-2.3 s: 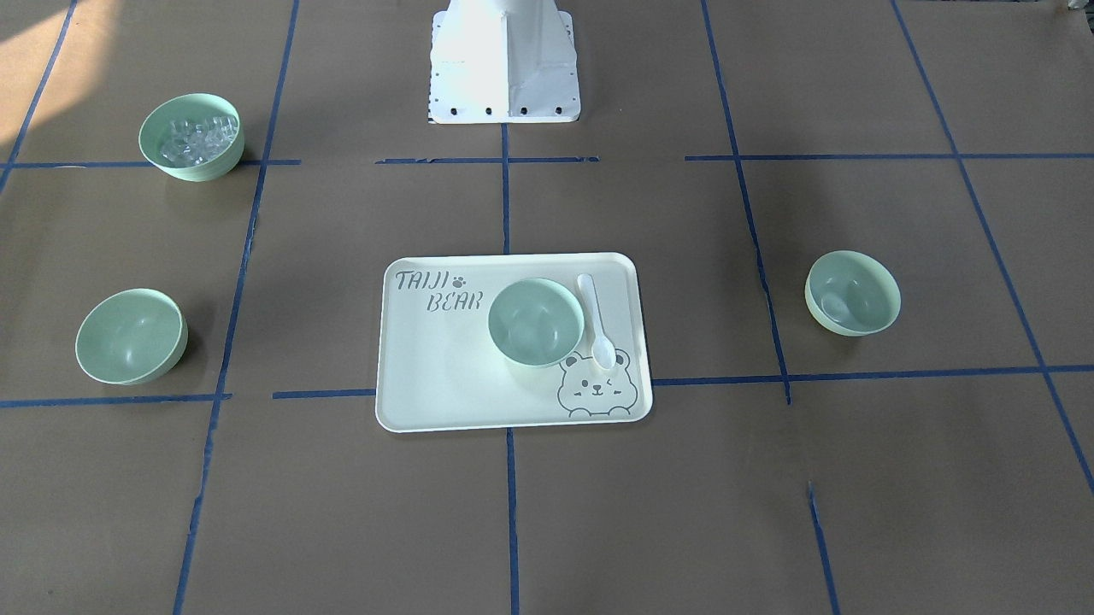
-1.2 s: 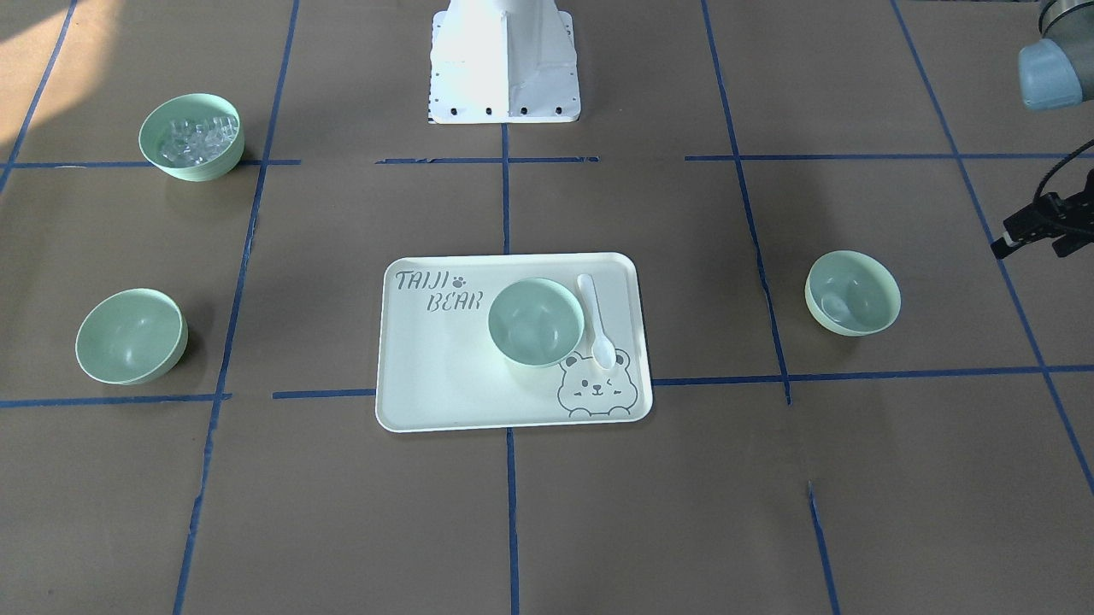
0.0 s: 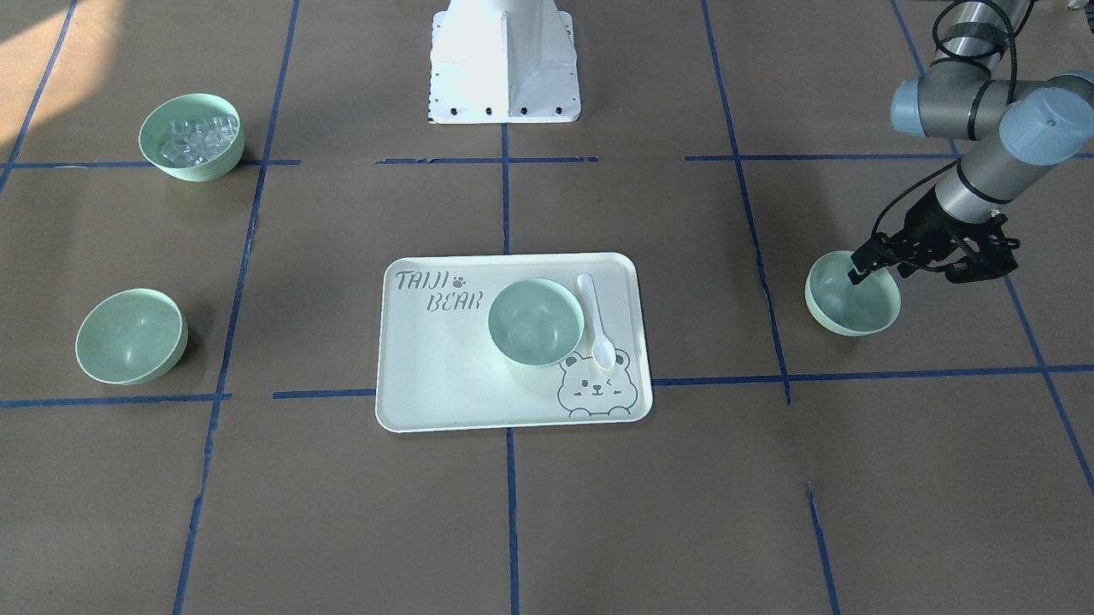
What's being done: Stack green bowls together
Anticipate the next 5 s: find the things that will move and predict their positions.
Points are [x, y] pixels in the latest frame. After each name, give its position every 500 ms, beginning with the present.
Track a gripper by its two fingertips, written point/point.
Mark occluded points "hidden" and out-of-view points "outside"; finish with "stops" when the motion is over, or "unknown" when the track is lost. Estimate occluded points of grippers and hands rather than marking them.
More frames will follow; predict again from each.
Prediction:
empty green bowl: [851, 294] [846, 284] [840, 275] [830, 269] [811, 273] [792, 277] [749, 278] [689, 277] [625, 286] [560, 300] [546, 307]
robot's left gripper: [899, 276]/[852, 281] [884, 278]/[852, 282] [866, 278]/[864, 278] [865, 264]/[862, 264] [846, 263]/[843, 264] [825, 264]/[822, 265] [795, 263]/[792, 265] [732, 258]/[729, 260] [634, 262]/[631, 264] [589, 282]/[587, 283] [579, 287]/[576, 288]
robot's right gripper: outside outside outside outside [44, 300]/outside [94, 325]/[34, 326] [109, 336]/[60, 336] [103, 338]/[97, 338] [102, 337]/[99, 337] [89, 337]/[85, 338] [84, 337]/[81, 338]

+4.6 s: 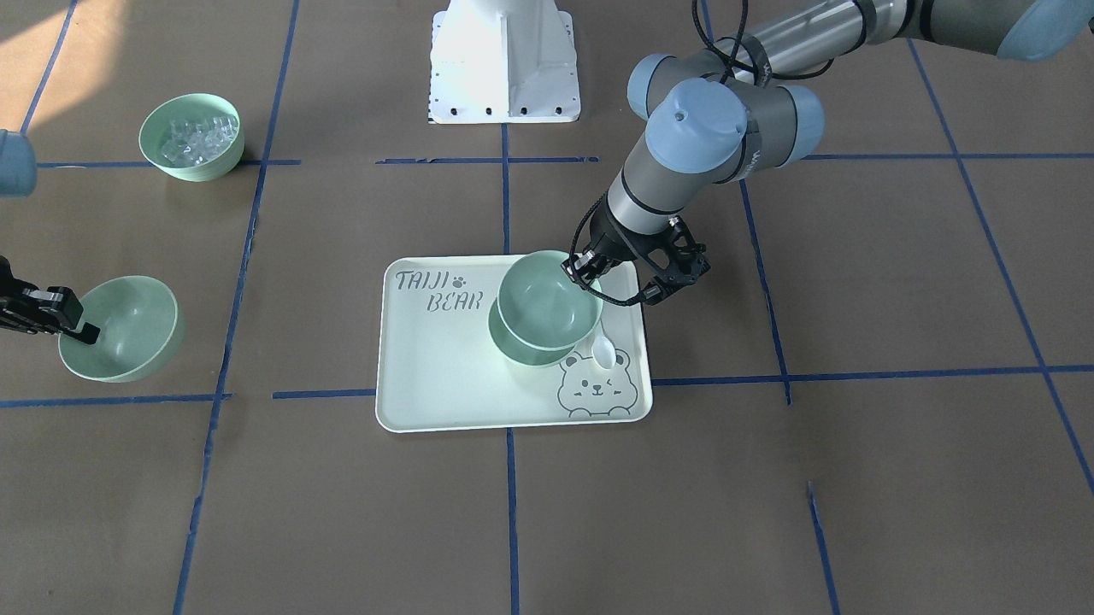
empty green bowl: [120, 328] [119, 327] [118, 327] [153, 323] [268, 313] [368, 306] [447, 304] [527, 301] [531, 307] stops
robot's left gripper: [584, 283]/[582, 285] [578, 288]/[576, 289] [576, 290]/[574, 292] [582, 297]/[567, 305] [614, 280]/[564, 303] [693, 273]/[635, 292] [796, 285]/[734, 300] [836, 289]/[772, 303] [845, 290]/[781, 305] stops
robot's right gripper: [87, 337]/[84, 338] [84, 337]/[81, 338] [84, 337]/[81, 338] [89, 332]/[85, 333] [177, 331]/[174, 331] [373, 315]/[370, 316] [466, 314]/[462, 314] [483, 313]/[479, 313] [491, 311]/[483, 312] [515, 312]/[467, 311] [472, 321]/[409, 318]

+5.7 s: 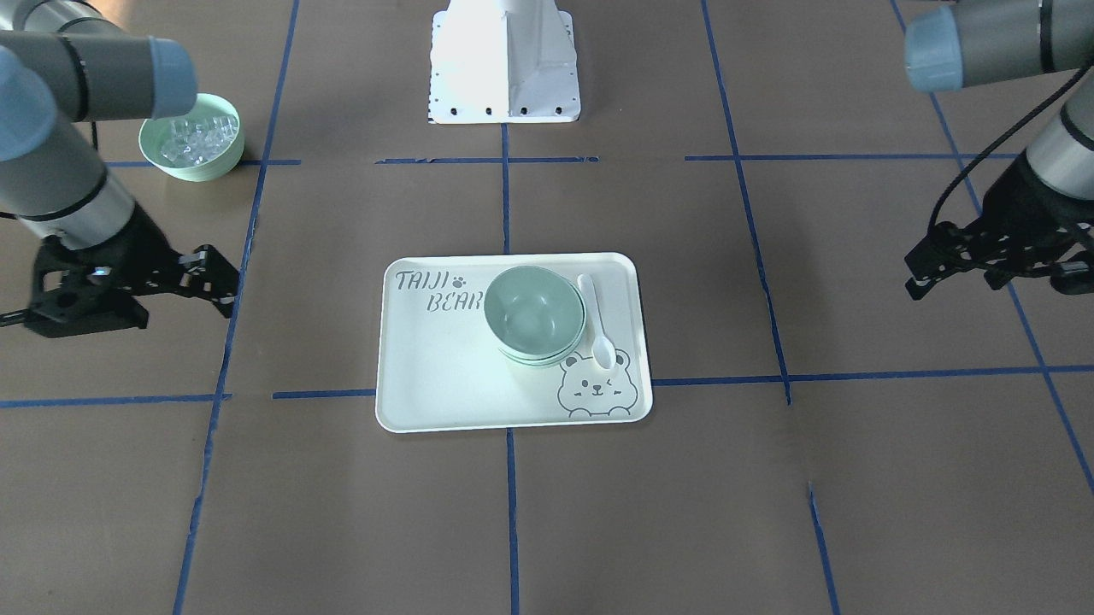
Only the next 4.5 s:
robot's left gripper: [985, 286]/[911, 295] outside/[1069, 257] outside outside outside outside stops
robot's right gripper: [230, 313]/[152, 322] outside outside outside outside outside outside outside stops

